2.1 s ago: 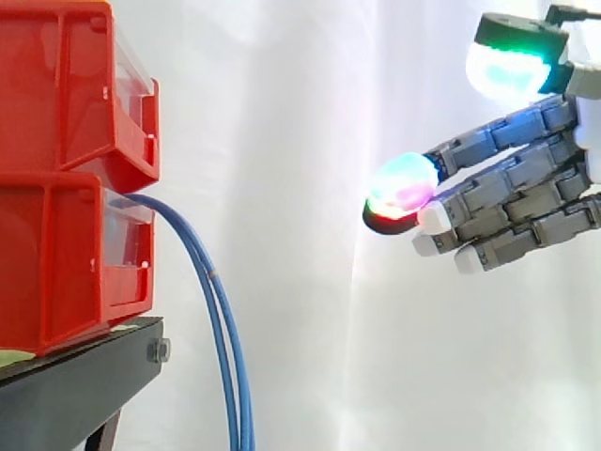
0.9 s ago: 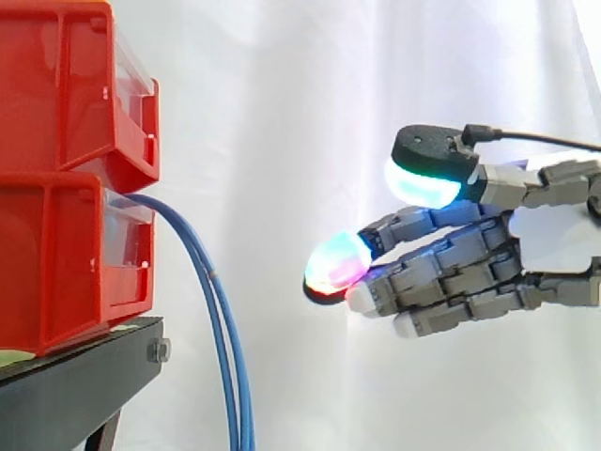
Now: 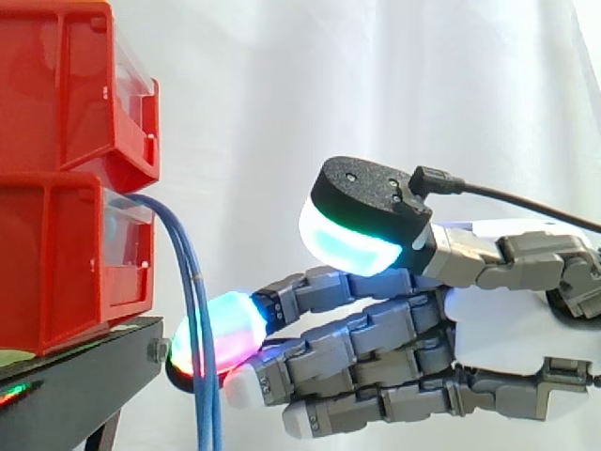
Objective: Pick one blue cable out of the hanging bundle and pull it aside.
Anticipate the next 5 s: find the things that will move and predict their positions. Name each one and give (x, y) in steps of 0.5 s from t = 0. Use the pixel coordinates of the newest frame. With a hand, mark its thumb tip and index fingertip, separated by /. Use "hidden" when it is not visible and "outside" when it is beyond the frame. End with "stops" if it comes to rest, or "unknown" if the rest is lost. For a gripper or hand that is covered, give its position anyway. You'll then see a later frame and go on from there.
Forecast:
blue cable: (194, 306) (199, 306) (203, 304) (207, 303) (210, 301) (228, 293) (243, 285) (273, 269) (293, 258) (310, 231) (321, 239)
blue cable with tie: (203, 303) (218, 300) (219, 298) (220, 297) (222, 296) (239, 290) (257, 281) (286, 267) (299, 257) (321, 231) (316, 249)
blue cable: (201, 304) (219, 301) (221, 299) (223, 298) (224, 296) (242, 290) (258, 282) (290, 269) (304, 259) (328, 237) (328, 244)
five-fingered robot hand: (325, 245)/(203, 335) (314, 314)/(186, 410) (301, 292)/(182, 390) (289, 270)/(177, 370) (276, 248)/(173, 350) (270, 212)/(181, 310) (264, 226)/(187, 269) (280, 240)/(224, 251) (280, 207)/(254, 266) (301, 180)/(277, 231) (312, 182)/(294, 250)

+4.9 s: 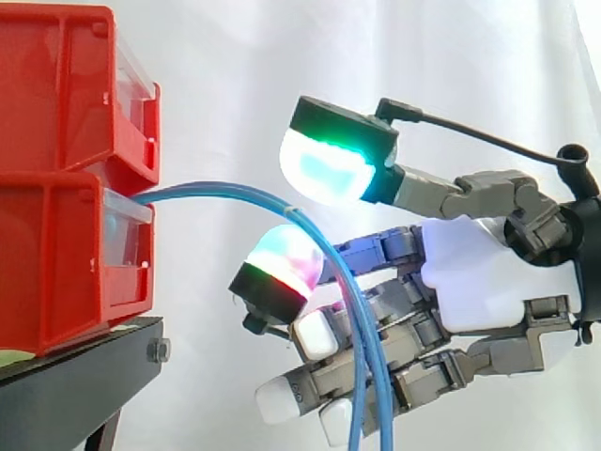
blue cable: (321, 240) (319, 239) (318, 238) (323, 235) (332, 232) (334, 239) (330, 239) (323, 236) (323, 233) (322, 232) (319, 230)
blue cable with tie: (326, 243) (274, 272) (223, 301) (220, 303) (222, 302) (219, 302) stops
blue cable: (328, 244) (330, 243) (332, 241) (251, 286) (220, 301) stops
five-fingered robot hand: (310, 177)/(294, 250) (322, 203)/(296, 248) (335, 230)/(299, 246) (315, 202)/(301, 247) (310, 186)/(304, 242) (310, 206)/(304, 250) (311, 213)/(304, 253) (316, 208)/(304, 251) (314, 210)/(305, 246) (312, 207)/(304, 246) (309, 203)/(303, 248)

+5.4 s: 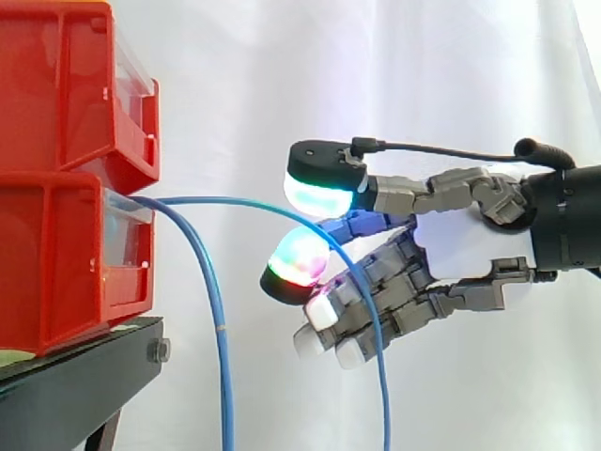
blue cable: (316, 228) (328, 238) (331, 223) (324, 228) (324, 209) (325, 189) (320, 191) (322, 192) (330, 199) (329, 204) (333, 226)
five-fingered robot hand: (307, 200)/(302, 249) (307, 217)/(301, 252) (310, 198)/(300, 233) (316, 187)/(307, 241) (315, 171)/(298, 212) (314, 155)/(289, 183) (312, 161)/(290, 191) (311, 161)/(289, 192) (309, 161)/(289, 193) (311, 169)/(292, 202) (322, 202)/(306, 232)

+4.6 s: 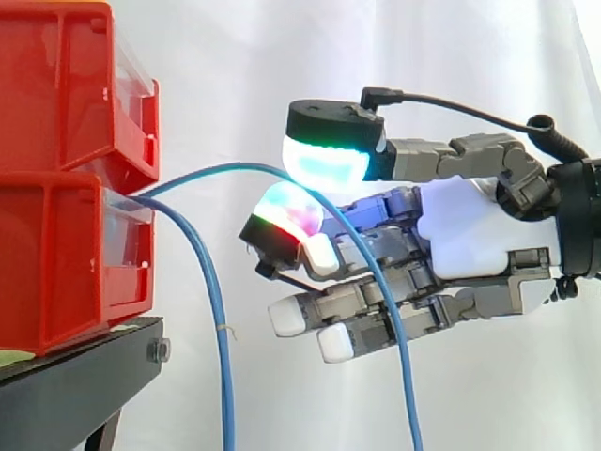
blue cable: (328, 205) (334, 231) (342, 240) (362, 236) (362, 245) (362, 246) (362, 247) stops
five-fingered robot hand: (312, 172)/(293, 205) (324, 210)/(309, 239) (333, 217)/(317, 248) (360, 220)/(346, 251) (364, 232)/(348, 261) (364, 234)/(348, 262) (364, 235)/(348, 263) (364, 235)/(348, 263) (365, 236)/(349, 265) (365, 238)/(350, 267) (366, 241)/(350, 270)

